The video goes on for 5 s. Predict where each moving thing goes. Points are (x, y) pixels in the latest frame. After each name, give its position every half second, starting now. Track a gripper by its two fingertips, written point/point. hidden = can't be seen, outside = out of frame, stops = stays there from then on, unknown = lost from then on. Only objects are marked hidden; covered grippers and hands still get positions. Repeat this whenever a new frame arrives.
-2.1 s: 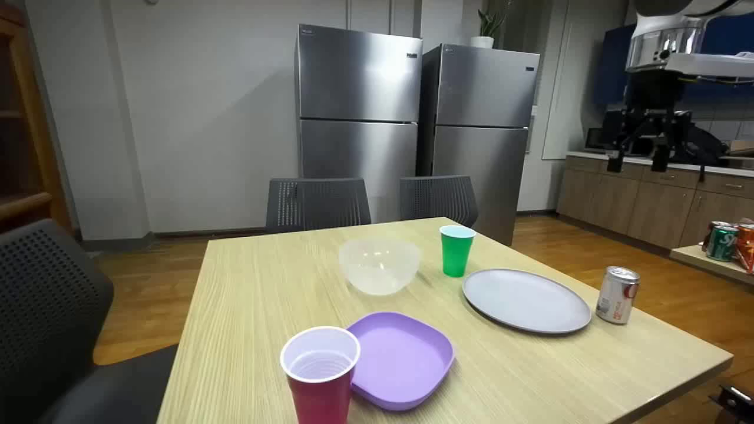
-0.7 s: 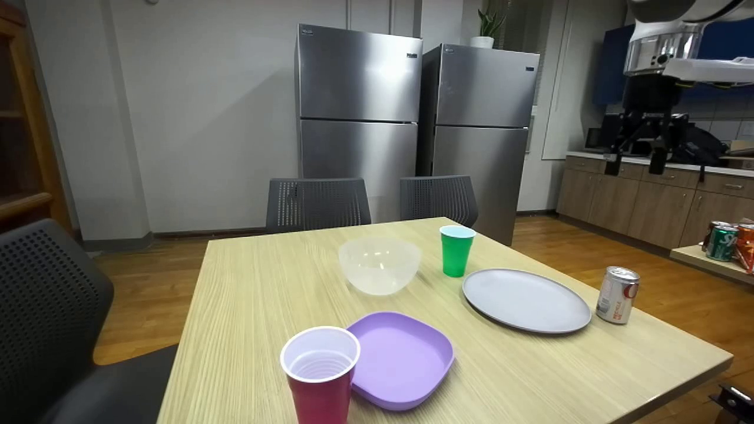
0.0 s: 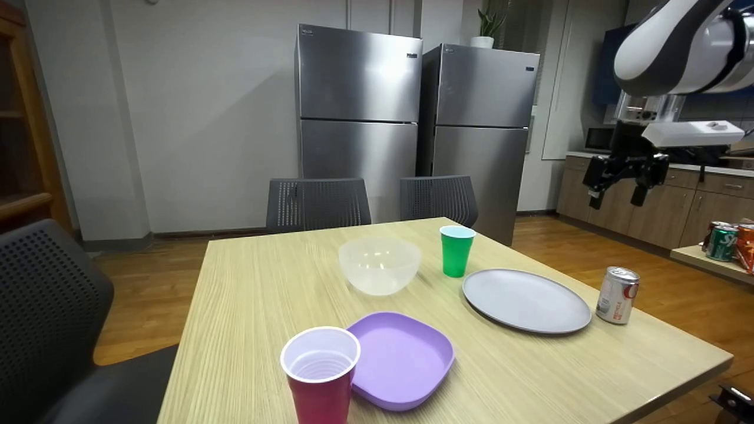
gripper: (634, 204)/(597, 208) (648, 232)/(610, 236) (651, 255)/(612, 260) (653, 266)/(615, 272) (654, 272)/(616, 277) (652, 269)/(614, 275) (652, 269)/(614, 275) (652, 269)/(614, 275) (652, 270)/(614, 275) (649, 275)/(611, 281) (645, 282)/(613, 287)

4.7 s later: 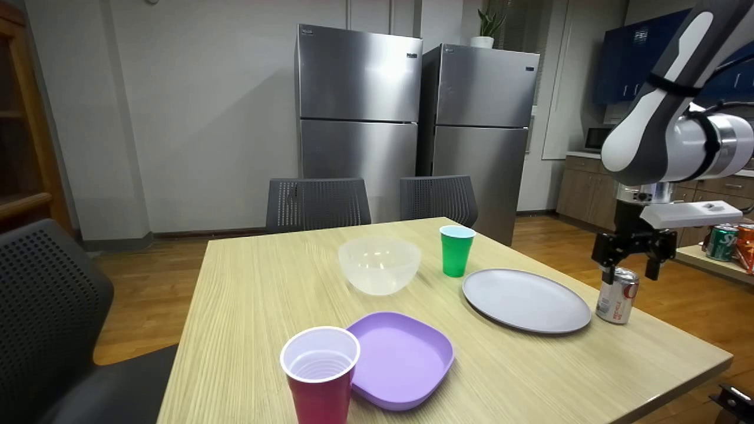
silver soda can: (617, 296) (618, 295) (618, 293) (604, 282) (588, 269) (570, 259) (545, 258) (519, 258) (490, 260) (465, 265) (443, 272)
gripper: (649, 278)/(611, 283) (641, 284)/(615, 288) (640, 283)/(615, 287) (641, 268)/(617, 272) (617, 253)/(596, 258) (588, 245)/(570, 252) (564, 244)/(548, 250) (536, 242)/(521, 250) (503, 243)/(491, 251) (477, 247)/(466, 257) (454, 252)/(444, 264)

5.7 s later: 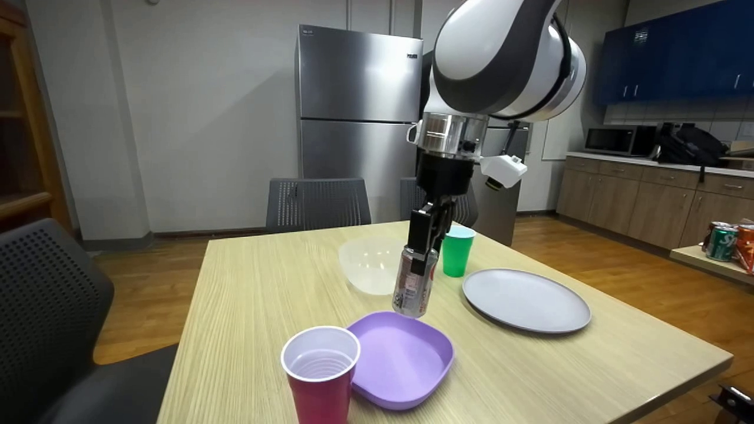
silver soda can: (415, 281) (400, 291) (387, 304) (390, 320) stops
gripper: (429, 260)/(419, 273) (414, 270)/(401, 282) (403, 282)/(386, 296) (405, 299)/(386, 313) (405, 297)/(382, 313) (404, 280)/(375, 299) (407, 261)/(378, 279) (408, 262)/(379, 280) (396, 249)/(367, 265) (359, 238)/(329, 257) (350, 251)/(320, 275)

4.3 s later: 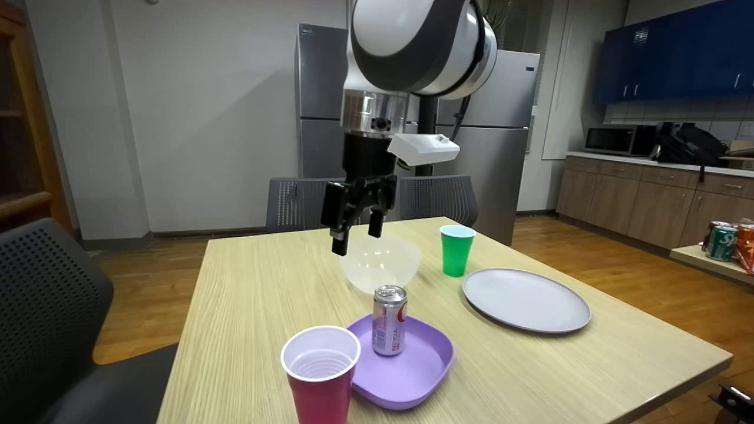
red plastic cup: (320, 379) (320, 379) (320, 379) (320, 379) (320, 379) (320, 379) (320, 379) (316, 375) (306, 365) (296, 344) (307, 290)
gripper: (372, 236)/(342, 253) (348, 246)/(318, 268) (355, 267)/(325, 292) (357, 289)/(329, 318) (354, 301)/(328, 335) (346, 310)/(320, 348) (342, 315)/(316, 353) (333, 329)/(322, 347) (322, 332)/(320, 334) (311, 308)/(309, 310) (322, 261)/(321, 262)

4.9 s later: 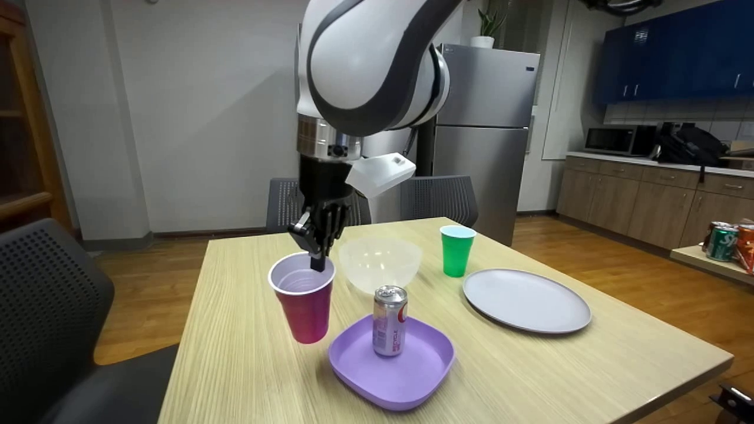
red plastic cup: (304, 296) (330, 253) (357, 235) (387, 227) (423, 236) (454, 248) (475, 254) (496, 261) (512, 270) (521, 281) (526, 287)
gripper: (319, 267)/(317, 268) (345, 228)/(343, 229) (364, 205)/(363, 206) (402, 205)/(401, 206) (439, 216)/(437, 217) (469, 228)/(467, 228) (496, 238)/(494, 238) (516, 242)/(514, 242) (528, 253)/(526, 253) (541, 264)/(539, 264) (546, 269)/(543, 269)

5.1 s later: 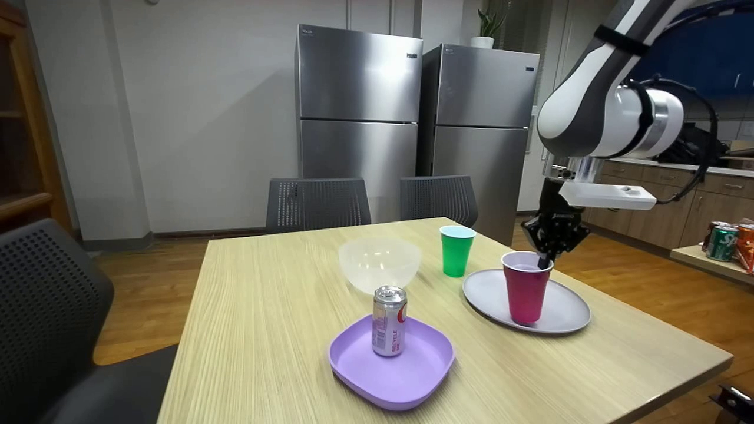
gripper: (546, 269)/(544, 269) (551, 271)/(542, 271) (566, 261)/(535, 263) (574, 233)/(540, 239) (574, 231)/(539, 238) (574, 232)/(539, 239) (570, 236)/(530, 239) (551, 236)/(509, 236) (528, 239)/(487, 236) (513, 245)/(475, 240) (503, 236)/(466, 230)

